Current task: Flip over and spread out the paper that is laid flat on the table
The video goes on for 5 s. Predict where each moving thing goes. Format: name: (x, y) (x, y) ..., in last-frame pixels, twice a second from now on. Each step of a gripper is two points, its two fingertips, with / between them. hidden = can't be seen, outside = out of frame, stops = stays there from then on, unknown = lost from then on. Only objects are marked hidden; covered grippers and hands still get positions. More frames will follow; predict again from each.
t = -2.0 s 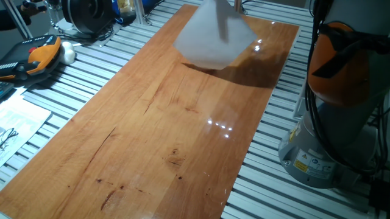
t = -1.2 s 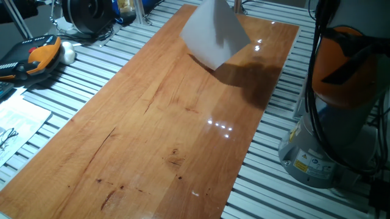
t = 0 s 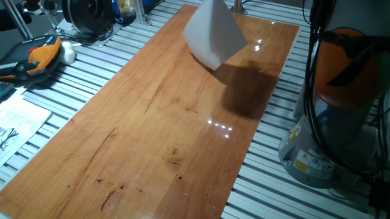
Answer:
white printed paper sheet: (214, 34) (208, 39) (203, 43) (199, 47) (200, 49) (201, 51) (202, 51) (201, 52) (195, 61) (192, 74) (191, 85)
gripper: outside (207, 0)/(207, 0) (198, 5)/(198, 5) (198, 13)/(198, 13) (200, 16)/(200, 16) (199, 16)/(199, 16) (199, 16)/(199, 16) (198, 17)/(198, 17) (185, 33)/(185, 33) (174, 47)/(174, 47) (172, 66)/(172, 66)

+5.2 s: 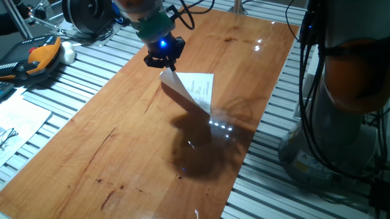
white printed paper sheet: (190, 89) (190, 90) (191, 89) (191, 90) (190, 93) (185, 99) (183, 104) (180, 109) (178, 110) stops
gripper: (172, 67)/(172, 67) (173, 70)/(173, 70) (173, 70)/(173, 70) (173, 70)/(173, 70) (170, 76)/(170, 76) (157, 90)/(157, 90) (151, 102)/(151, 102) (149, 106)/(155, 104) (143, 107)/(160, 100) (144, 99)/(164, 90) (157, 89)/(167, 83)

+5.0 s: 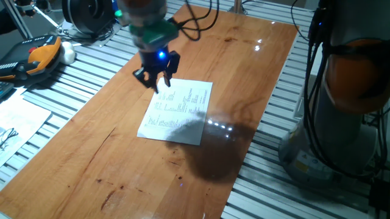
gripper: (158, 88)/(168, 83) (165, 82)/(165, 82) (167, 71)/(167, 71) (171, 65)/(171, 65) (173, 62)/(173, 62) (173, 62)/(173, 62) (174, 60)/(174, 60) (175, 54)/(175, 54) stops

